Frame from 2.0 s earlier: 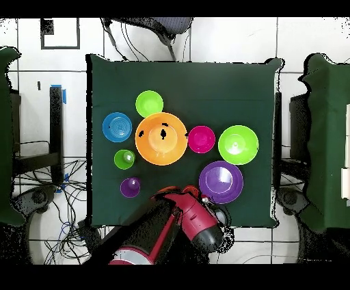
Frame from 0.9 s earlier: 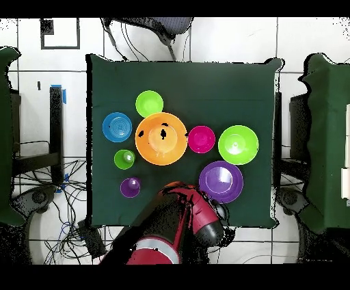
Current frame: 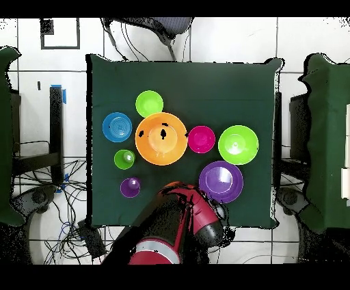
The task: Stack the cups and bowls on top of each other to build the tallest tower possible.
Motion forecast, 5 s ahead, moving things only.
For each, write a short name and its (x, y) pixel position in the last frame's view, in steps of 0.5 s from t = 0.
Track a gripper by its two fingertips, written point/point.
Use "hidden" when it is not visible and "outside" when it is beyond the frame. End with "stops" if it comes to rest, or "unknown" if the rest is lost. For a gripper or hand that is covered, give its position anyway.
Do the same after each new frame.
robot gripper: (184, 195)/(200, 198) (182, 195)/(197, 198) (184, 198)/(200, 200) (184, 198)/(199, 201) (183, 199)/(199, 202) (183, 202)/(199, 205) stops

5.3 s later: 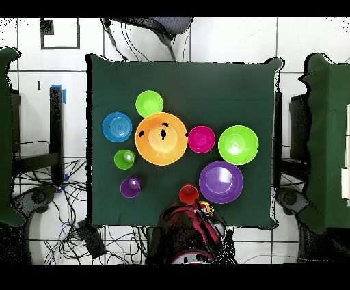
red cup: (189, 194) (188, 193) (185, 192) (181, 188) stops
robot gripper: (183, 204)/(199, 207) (183, 204)/(199, 206) (181, 202)/(196, 206) (178, 199)/(194, 202) (178, 198)/(193, 202) (176, 198)/(191, 200) (173, 201)/(187, 200) (169, 205)/(182, 200) (171, 204)/(183, 197) (171, 201)/(181, 194) (171, 198)/(180, 190)

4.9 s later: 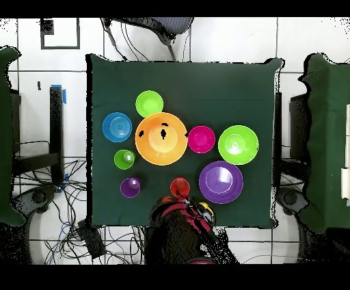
red cup: (180, 187) (180, 187) (180, 186) (181, 188) (181, 192) (183, 191) (182, 184) (183, 175) (180, 171) stops
robot gripper: (171, 199)/(180, 191) (171, 196)/(179, 188) (171, 195)/(180, 186) (171, 198)/(180, 190) (171, 204)/(180, 196) (173, 204)/(182, 196) (176, 197)/(184, 188) (177, 187)/(183, 178) (174, 183)/(180, 174) stops

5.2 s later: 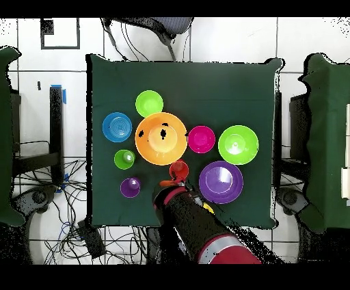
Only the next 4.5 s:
robot gripper: (172, 183)/(179, 175) (171, 185)/(178, 177) (168, 193)/(178, 184) (168, 203)/(180, 196) (171, 203)/(183, 196) (176, 198)/(187, 191) (179, 189)/(187, 181) (173, 183)/(180, 174) (169, 181)/(177, 173) (169, 182)/(176, 174)

